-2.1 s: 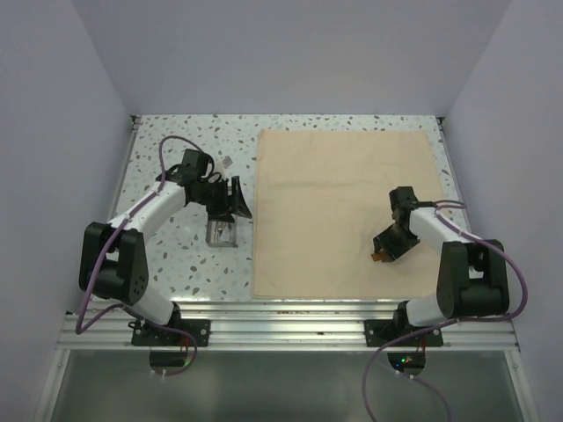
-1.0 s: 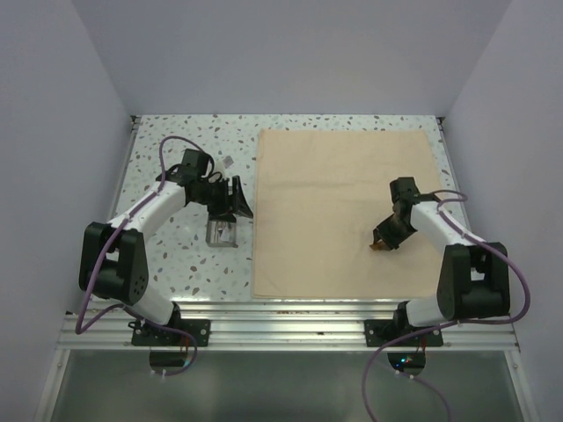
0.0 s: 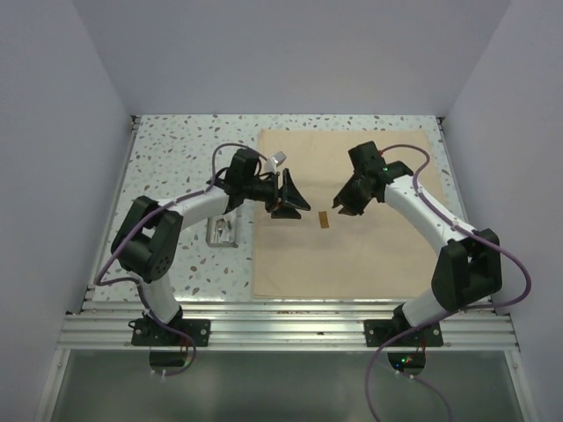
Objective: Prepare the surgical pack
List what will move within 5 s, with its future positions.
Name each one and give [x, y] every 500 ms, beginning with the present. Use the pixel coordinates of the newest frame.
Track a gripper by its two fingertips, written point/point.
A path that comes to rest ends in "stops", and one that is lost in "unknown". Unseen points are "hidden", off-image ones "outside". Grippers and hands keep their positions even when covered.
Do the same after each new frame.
small brown strip: [324, 220] [324, 220] [324, 220] [324, 220] [324, 220] [318, 214] [303, 204] [298, 202] [296, 202] [284, 206] [237, 219]
robot's left gripper: [301, 216]/[310, 208] [283, 215]/[294, 209] [272, 217]/[284, 212] [272, 217]/[284, 212] [272, 217]/[284, 212] [275, 216]/[287, 210] [283, 217]/[294, 210] [289, 212]/[296, 206] [295, 206]/[296, 205] [289, 211]/[289, 211] [231, 216]/[231, 216]
robot's right gripper: [334, 207]/[339, 211] [315, 212]/[330, 214] [313, 215]/[329, 214] [314, 219]/[328, 217] [320, 218]/[327, 217] [315, 211]/[321, 211] [297, 200]/[303, 202] [290, 197]/[296, 199] [290, 199]/[295, 201] [290, 193]/[305, 197] [313, 206]/[331, 208]

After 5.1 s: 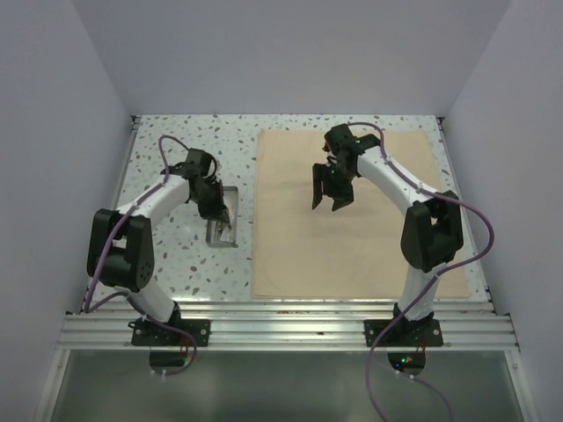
small brown strip: [223, 222] [221, 226] [221, 226] [230, 224] [273, 224] [306, 226] [310, 228] [310, 228] [310, 228] [313, 230] [328, 231]
metal instrument tray: [223, 216] [223, 216] [223, 216] [233, 211] [280, 210] [312, 211] [314, 212] [314, 212] [314, 212] [318, 213] [327, 215]
robot's left gripper: [228, 220]/[228, 220] [204, 217]/[220, 215] [204, 228]/[211, 227] [208, 215]/[208, 215] [288, 205]/[288, 205] [301, 226]/[308, 225] [285, 224]/[304, 222] [248, 220]/[266, 220] [242, 224]/[259, 225] stops
robot's right gripper: [314, 207]/[332, 209] [318, 210]/[336, 211] [326, 209]/[344, 212] [331, 207]/[349, 210] [337, 206]/[355, 211] [339, 207]/[354, 211] [324, 204]/[337, 206] [325, 201]/[333, 200] [327, 202]/[330, 201] [330, 202]/[334, 201] [331, 203]/[331, 203]

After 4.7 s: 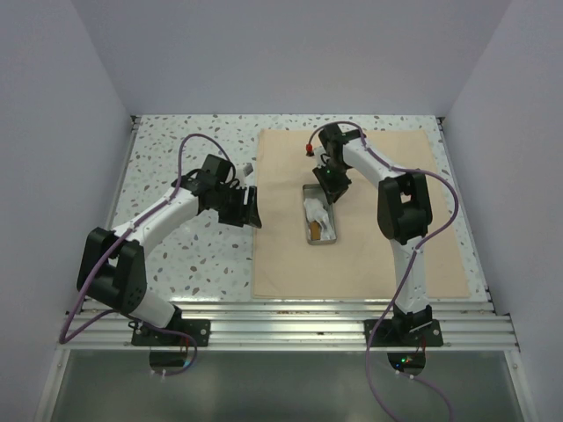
small brown strip: [315, 230] [336, 232] [349, 233] stops
metal instrument tray: [319, 214] [331, 215] [339, 215] stops
robot's left gripper: [244, 225]/[261, 225] [243, 227]/[259, 227] [240, 226]/[256, 226] [226, 233]/[242, 228] [226, 235]/[242, 230] [228, 235]/[243, 230] [228, 235]/[243, 230] [228, 235]/[244, 230] [224, 256]/[241, 249] [232, 283]/[250, 274] [249, 295]/[267, 285]
robot's right gripper: [330, 203]/[333, 202] [335, 202]/[335, 202] [345, 199]/[345, 199] [343, 197]/[343, 197] [342, 196]/[342, 196] [342, 196]/[342, 196] [342, 196]/[342, 196] [341, 199]/[343, 197] [330, 199]/[348, 186] [301, 214]/[325, 202] [304, 225]/[328, 214]

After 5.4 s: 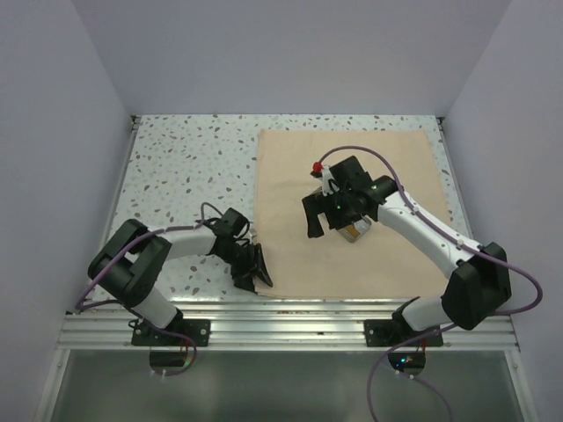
beige wrapping cloth: [354, 215] [355, 214] [358, 212] [359, 212] [359, 211] [360, 211] [361, 210] [364, 207] [367, 204] [370, 201] [373, 198]
robot's left gripper: [260, 290]/[272, 284] [272, 261]/[273, 261] [288, 243]/[289, 243] [291, 244]/[291, 244] [291, 240]/[292, 239] [292, 237]/[293, 236] [273, 220]/[281, 211] [255, 217]/[268, 208] [250, 218]/[264, 210] [236, 214]/[250, 206] [233, 214]/[247, 206]
robot's right gripper: [309, 235]/[334, 224] [306, 253]/[318, 246] [284, 268]/[301, 250] [283, 267]/[301, 246] [280, 265]/[297, 243] [289, 250]/[294, 244] [291, 237]/[291, 237] [318, 217]/[318, 217] [348, 186]/[348, 186] [362, 189]/[362, 189] [373, 178]/[373, 178]

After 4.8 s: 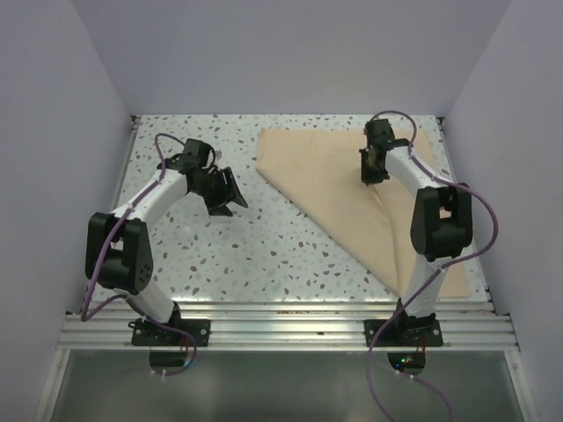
robot's left gripper: [233, 214]/[247, 206] [233, 215]/[247, 207] [233, 216]/[247, 207] [233, 215]/[247, 206] [233, 215]/[247, 207] [233, 219]/[247, 211] [233, 222]/[247, 214] [234, 221]/[248, 213] [235, 210]/[251, 201] [255, 172]/[255, 172] [285, 157]/[285, 157]
robot's right gripper: [369, 183]/[369, 183] [372, 183]/[372, 183] [372, 181]/[372, 181] [376, 182]/[376, 182] [375, 182]/[375, 182] [374, 180]/[374, 180] [371, 177]/[380, 178] [372, 163]/[388, 165] [377, 160]/[393, 162] [368, 178]/[368, 178] [368, 187]/[368, 187]

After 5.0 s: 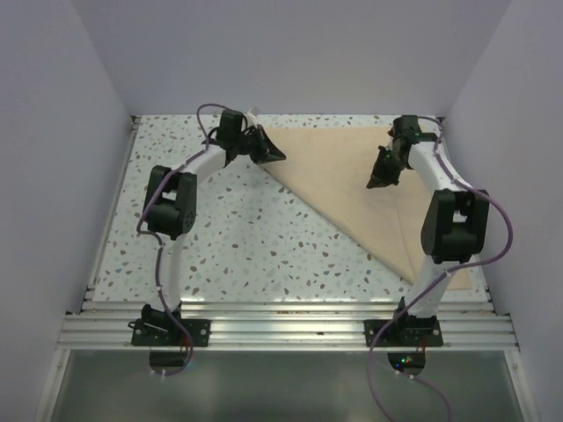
robot's left gripper: [285, 157]/[285, 157] [285, 174]/[285, 174] [282, 178]/[283, 178] [294, 182]/[295, 182] [290, 186]/[290, 186] [283, 184]/[283, 184] [283, 178]/[283, 177] [283, 184]/[283, 184] stops
robot's right gripper: [368, 187]/[368, 187] [375, 233]/[375, 233] [373, 239]/[373, 239] [372, 239]/[372, 239] [371, 243]/[371, 243] [370, 244]/[370, 244] [371, 234]/[371, 234] [373, 249]/[373, 249] [387, 262]/[387, 262] [400, 266]/[400, 266] [387, 267]/[387, 267]

